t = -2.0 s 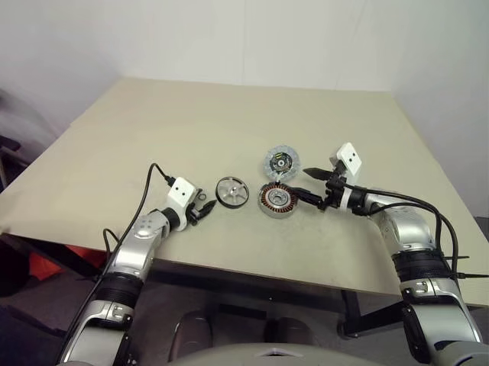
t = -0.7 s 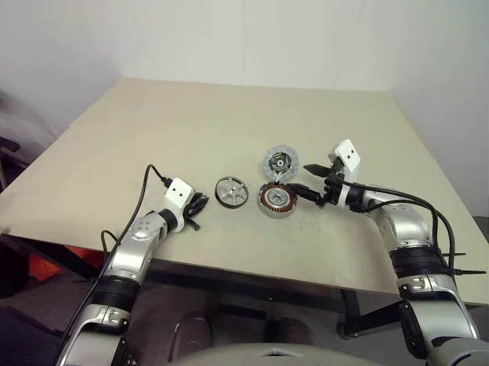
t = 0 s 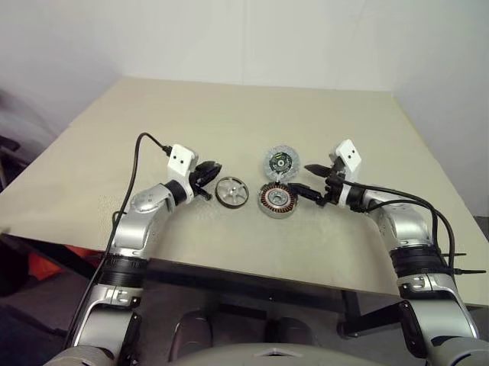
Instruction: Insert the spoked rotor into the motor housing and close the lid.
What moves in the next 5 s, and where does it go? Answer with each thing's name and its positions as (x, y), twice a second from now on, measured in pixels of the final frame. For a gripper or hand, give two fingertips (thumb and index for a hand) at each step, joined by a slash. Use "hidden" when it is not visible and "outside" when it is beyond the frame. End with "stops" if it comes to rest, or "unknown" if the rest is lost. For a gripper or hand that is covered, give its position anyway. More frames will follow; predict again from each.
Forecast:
small metal bearing ring: (216, 165) (261, 170) (273, 185) (283, 188) (286, 197) (287, 197) (284, 197) (284, 197) (282, 197) stops
left gripper: (215, 162)/(222, 165) (261, 165)/(267, 172) (272, 180)/(278, 188) (282, 182)/(289, 191) (286, 190)/(290, 198) (289, 191)/(293, 199) (270, 168)/(279, 179) (227, 164)/(238, 172) (224, 165)/(235, 173) (220, 167)/(232, 175) (219, 168)/(231, 175)
right gripper: (304, 167)/(287, 184) (310, 165)/(292, 181) (331, 168)/(312, 184) (329, 169)/(310, 186) (327, 171)/(308, 188) (326, 169)/(307, 186) (323, 169)/(304, 186) (296, 180)/(280, 198) (289, 182)/(278, 196) (282, 185)/(276, 193) (273, 182)/(270, 185)
human hand: outside outside outside outside outside outside (410, 93)/(415, 108) (387, 101)/(394, 106) outside outside outside

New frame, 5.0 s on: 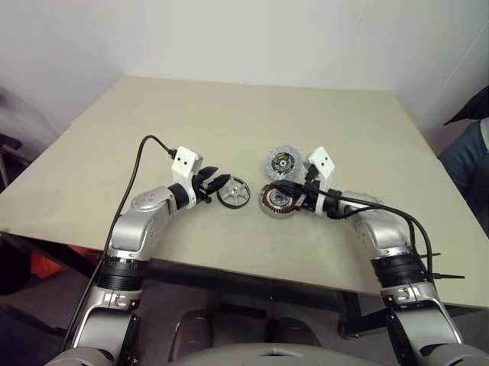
spoked rotor: (233, 193) (233, 193) (233, 192) (239, 191) (250, 187) (267, 180) (288, 188) (287, 193) (285, 197) (283, 200) (281, 200)
left gripper: (219, 168)/(231, 175) (219, 173)/(230, 178) (223, 183)/(228, 184) (233, 183)/(236, 181) (243, 179)/(244, 175) (258, 173)/(257, 168) (278, 180)/(278, 175) (278, 184)/(279, 179) (279, 184)/(280, 179) (241, 188)/(244, 179) (231, 181)/(235, 174)
right gripper: (273, 182)/(270, 185) (275, 182)/(272, 185) (280, 180)/(278, 183) (282, 179)/(280, 182) (295, 173)/(293, 176) (315, 165)/(313, 167) (323, 162)/(322, 165) (325, 162)/(323, 165) (322, 159)/(321, 162) (304, 162)/(303, 165) (286, 190)/(284, 193)

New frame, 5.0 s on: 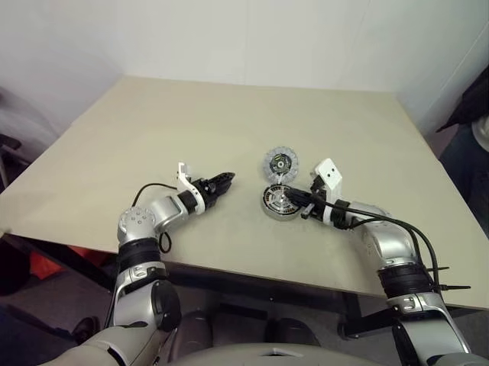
spoked rotor: (281, 200) (283, 201) (285, 201) (283, 200) (282, 199) (281, 198) (280, 199) (277, 200) (265, 186) (249, 171) (255, 175)
motor housing with copper coils: (281, 202) (283, 204) (285, 204) (283, 203) (282, 202) (281, 201) (280, 202) (277, 203) (263, 189) (246, 174) (254, 177)
round grey lid with circuit board: (280, 165) (283, 165) (285, 165) (284, 165) (282, 164) (282, 163) (275, 165) (264, 166) (266, 161) (276, 164) (289, 178)
left gripper: (231, 181)/(235, 174) (224, 175)/(226, 166) (219, 177)/(221, 168) (219, 178)/(221, 169) (218, 178)/(220, 170) (217, 179)/(219, 170) (209, 176)/(211, 167) (200, 172)/(202, 162) (196, 175)/(197, 166) (190, 180)/(191, 171) (189, 184)/(190, 174)
right gripper: (286, 190)/(284, 193) (297, 186)/(298, 197) (294, 197)/(295, 201) (290, 201)/(290, 204) (285, 204)/(285, 208) (285, 205)/(284, 209) (287, 202)/(290, 212) (284, 196)/(292, 216) (266, 180)/(268, 198) (244, 161)/(235, 174) (250, 162)/(241, 173)

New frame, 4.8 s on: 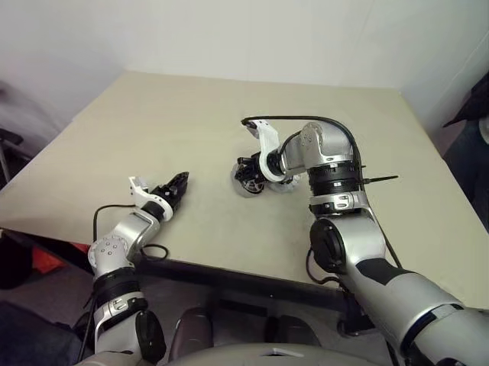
spoked rotor: (251, 177) (261, 172) (262, 173) (256, 172) (260, 174) (261, 175) (255, 174) (253, 174) hidden hidden hidden
motor housing with copper coils: (249, 179) (261, 173) (261, 175) (255, 175) (259, 176) (261, 178) (255, 177) stops
round grey lid with circuit board: (285, 175) (296, 181) (296, 182) (291, 175) (295, 173) (296, 172) (289, 170) (269, 163) (256, 172) stops
left gripper: (187, 181)/(189, 172) (191, 187)/(193, 178) (187, 187)/(189, 178) (183, 186)/(184, 177) (185, 181)/(187, 174) (192, 171)/(194, 165) (204, 160)/(206, 153) (198, 162)/(202, 156) (181, 157)/(183, 151) (188, 157)/(191, 151) (194, 161)/(197, 155)
right gripper: (244, 165)/(235, 177) (258, 159)/(250, 168) (258, 160)/(249, 169) (251, 159)/(242, 169) (261, 126)/(256, 132) (288, 107)/(286, 111) (313, 159)/(315, 166) (268, 159)/(271, 164) (244, 172)/(247, 175) (240, 163)/(242, 167) (253, 159)/(238, 170)

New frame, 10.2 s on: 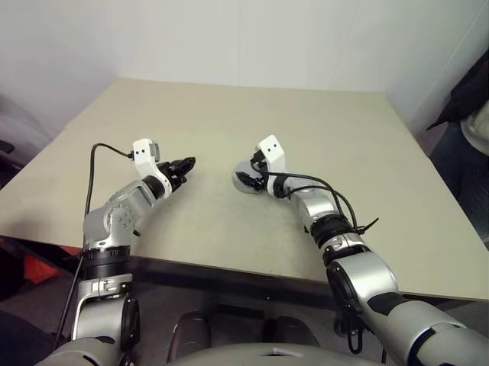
motor housing with copper coils: (249, 178) (249, 178) (250, 178) (252, 179) (254, 179) (260, 180) (259, 180) (251, 179) (249, 178) (248, 169) (246, 158)
round grey lid with circuit board: (249, 175) (249, 175) (250, 175) (252, 175) (254, 174) (260, 174) (259, 175) (251, 174) (249, 173) (248, 163) (246, 152)
left gripper: (193, 165)/(196, 158) (222, 167)/(225, 160) (237, 171)/(240, 165) (237, 172)/(240, 168) (239, 173)/(242, 168) (245, 174)/(248, 169) (245, 175)/(248, 170) (238, 175)/(241, 170) (235, 173)/(238, 169) (230, 168)/(233, 163) (224, 162)/(227, 156)
right gripper: (251, 161)/(235, 172) (250, 162)/(234, 173) (251, 162)/(235, 173) (254, 161)/(237, 172) (257, 156)/(240, 167) (274, 161)/(283, 173) (267, 172)/(282, 184) (251, 171)/(267, 184) (244, 168)/(260, 183) (241, 158)/(255, 173) (242, 146)/(252, 163)

